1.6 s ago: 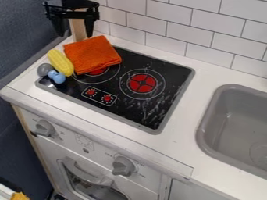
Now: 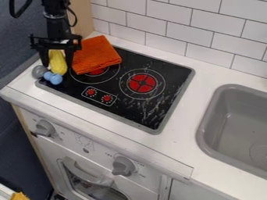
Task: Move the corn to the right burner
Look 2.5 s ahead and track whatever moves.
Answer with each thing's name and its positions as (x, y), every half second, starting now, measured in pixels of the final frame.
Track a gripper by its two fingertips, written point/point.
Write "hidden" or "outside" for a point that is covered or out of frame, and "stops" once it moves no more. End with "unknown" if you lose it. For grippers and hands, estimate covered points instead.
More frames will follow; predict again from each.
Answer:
yellow toy corn: (58, 61) (57, 59) (75, 55) (123, 49) (150, 62) (156, 76)
black robot gripper: (46, 66)/(69, 67) (46, 64)/(68, 65) (64, 60)/(86, 61) (111, 51)/(134, 55) (139, 64)/(161, 69) (146, 76)/(168, 81)

